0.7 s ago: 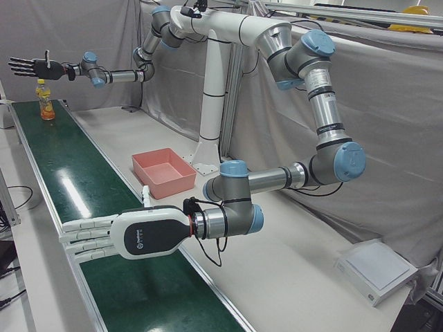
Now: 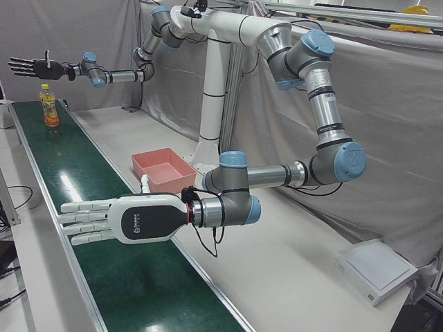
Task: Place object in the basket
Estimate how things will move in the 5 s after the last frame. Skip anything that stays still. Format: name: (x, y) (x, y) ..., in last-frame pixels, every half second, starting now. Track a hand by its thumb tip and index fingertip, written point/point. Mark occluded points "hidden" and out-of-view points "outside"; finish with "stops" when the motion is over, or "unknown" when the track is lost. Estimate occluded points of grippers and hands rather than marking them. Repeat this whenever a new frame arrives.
orange drink bottle with yellow cap: (49, 107) (52, 110) (55, 114) (58, 119) (61, 123) (64, 128) (67, 132) (70, 137) (73, 142) (79, 150) (85, 158)
right robot hand: (145, 176)/(62, 207) (145, 175)/(63, 207) (146, 175)/(64, 206) (146, 174)/(64, 204) (145, 174)/(64, 205) (143, 178)/(64, 209) (141, 182)/(64, 214) (142, 183)/(64, 217) (142, 185)/(64, 220) (141, 187)/(65, 222) (141, 188)/(65, 223)

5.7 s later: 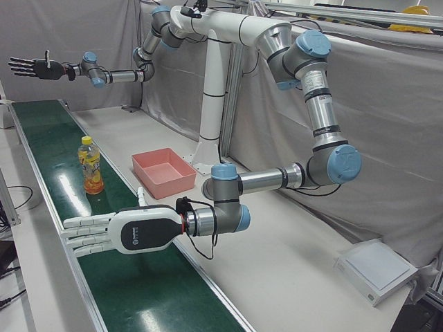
orange drink bottle with yellow cap: (91, 167) (96, 174) (101, 183) (107, 194) (114, 187) (120, 169) (127, 150) (146, 139) (158, 133) (164, 132) (165, 153)
right robot hand: (141, 188)/(64, 223) (135, 184)/(60, 215) (130, 180)/(63, 204) (127, 176)/(79, 184) (128, 166)/(92, 166) (132, 151)/(103, 149) (137, 136)/(114, 131) (152, 126)/(135, 122) (164, 121)/(149, 118) (173, 122)/(155, 119) (179, 116)/(142, 119)

